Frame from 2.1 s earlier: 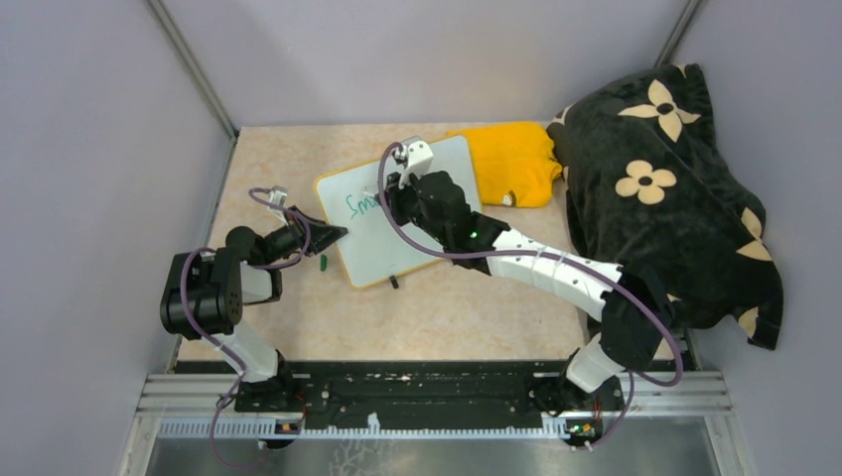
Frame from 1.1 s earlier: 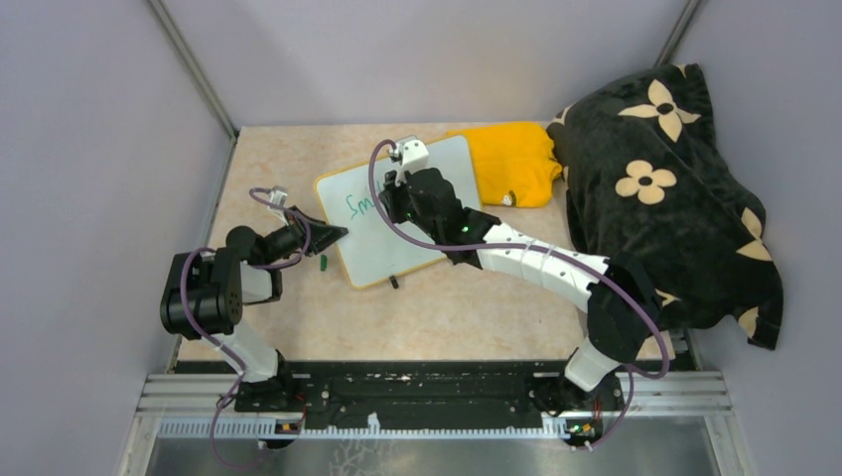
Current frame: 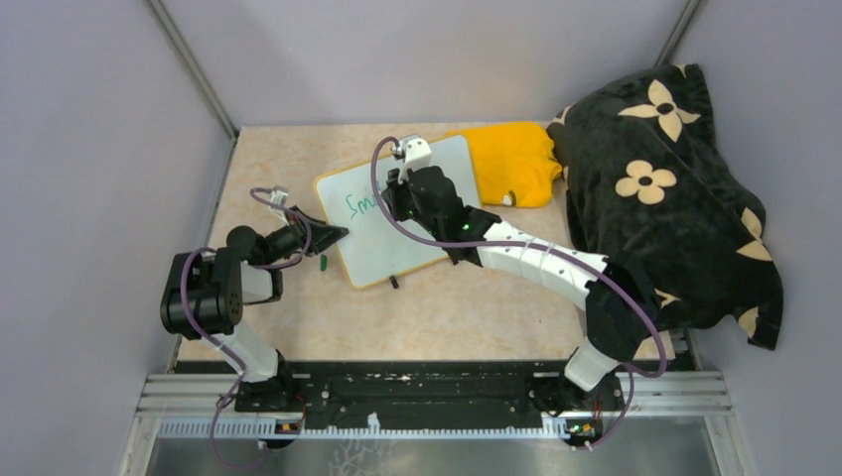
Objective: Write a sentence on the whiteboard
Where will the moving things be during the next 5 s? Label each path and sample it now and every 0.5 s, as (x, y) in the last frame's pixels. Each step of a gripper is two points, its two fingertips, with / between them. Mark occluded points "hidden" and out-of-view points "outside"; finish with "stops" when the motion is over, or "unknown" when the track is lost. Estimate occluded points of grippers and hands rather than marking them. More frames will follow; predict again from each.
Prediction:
white marker pen with green ink: (387, 195) (395, 195) (430, 200) (436, 202) (434, 199) (433, 198) (426, 215) (417, 236) (398, 262) (385, 264) (378, 259)
robot's right gripper: (384, 193)/(387, 191) (386, 191)/(389, 190) (425, 195)/(428, 195) (433, 199)/(436, 199) (428, 195)/(432, 194) (427, 198)/(430, 197) (425, 200)/(428, 200) (424, 214)/(427, 213) (394, 265)/(397, 263) (379, 256)/(382, 255) (378, 254)/(381, 252)

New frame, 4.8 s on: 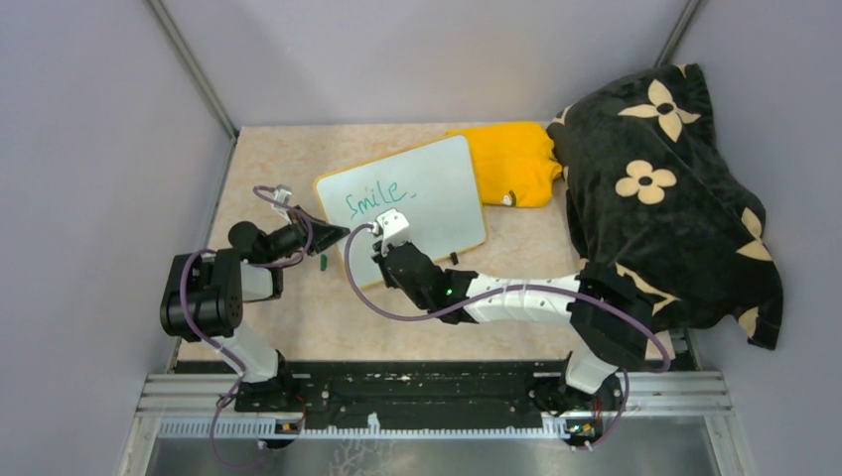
white marker pen with green ink: (379, 259) (376, 258) (371, 258) (369, 259) (370, 261) (373, 264) (377, 261) (384, 252) (390, 244) stops

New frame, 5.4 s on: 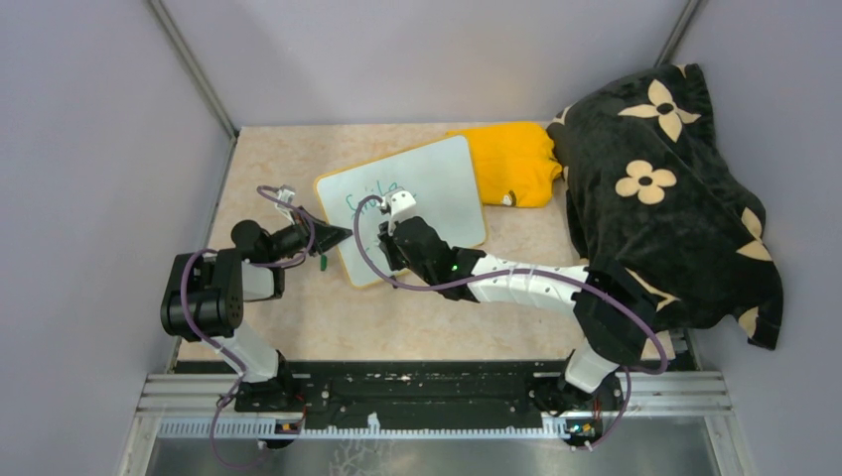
white marker pen with green ink: (384, 238) (388, 247) (392, 251) (394, 256) (390, 254) (386, 254) (387, 246) (389, 245) (391, 244) (396, 249) (401, 249)
robot's right gripper: (382, 243)/(385, 242) (387, 254)/(389, 252) (391, 259)/(393, 257) (396, 258)/(399, 256) (383, 250)/(386, 249) (380, 252)/(383, 250) (383, 255)/(386, 254) (386, 254)/(389, 252) (389, 252)/(392, 251) (395, 251)/(398, 250) (399, 244)/(402, 243)

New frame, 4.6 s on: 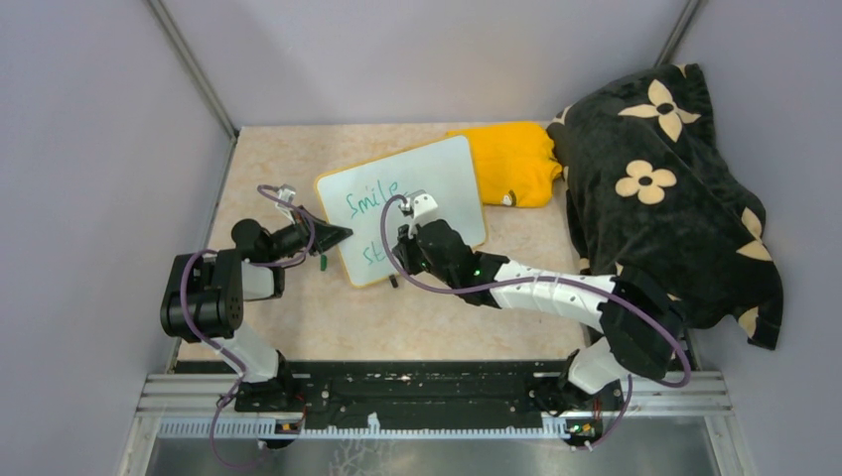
white marker pen with green ink: (397, 251) (403, 249) (401, 245) (400, 242) (399, 239) (402, 244) (403, 242) stops

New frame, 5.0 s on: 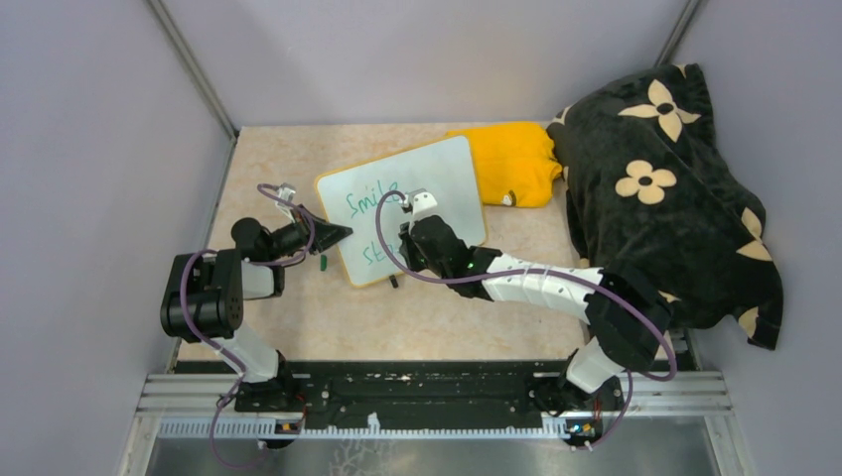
white marker pen with green ink: (404, 238) (407, 240) (408, 241) (409, 242) (413, 247) (417, 238) (417, 238) (417, 241) (415, 248) (409, 255) (423, 247)
robot's right gripper: (403, 247)/(406, 246) (405, 238)/(408, 237) (407, 239)/(409, 238) (408, 239)/(411, 238) (412, 247)/(415, 245) (415, 237)/(418, 236) (415, 235)/(418, 234) (415, 238)/(418, 237) (413, 249)/(416, 248) (404, 266)/(407, 265) (417, 245)/(419, 244)

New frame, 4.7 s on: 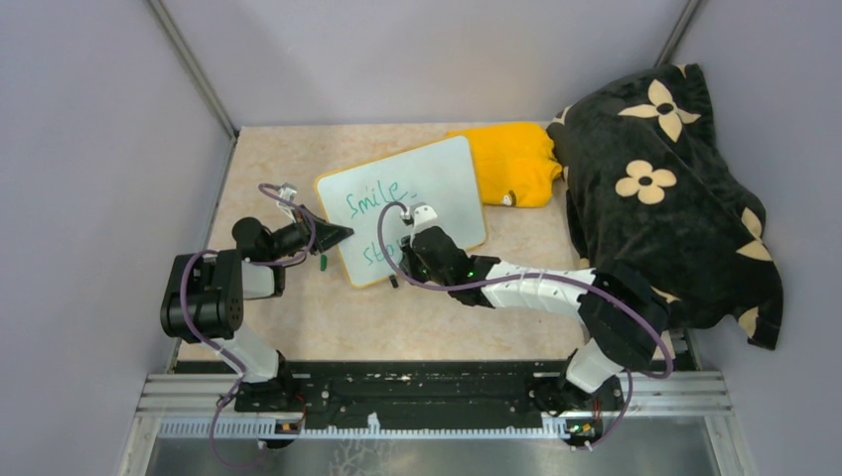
white marker pen with green ink: (405, 258) (439, 237) (437, 235) (430, 237) (428, 236) (427, 235) (426, 235) (428, 247) (431, 249) (433, 244) (433, 240)
robot's right gripper: (401, 264)/(404, 263) (439, 231)/(442, 230) (431, 231)/(434, 230) (426, 232)/(429, 231) (426, 231)/(430, 230) (424, 230)/(427, 229) (424, 232)/(427, 230) (427, 245)/(430, 244) (431, 250)/(434, 249) (431, 240)/(435, 239) (432, 238)/(435, 237)

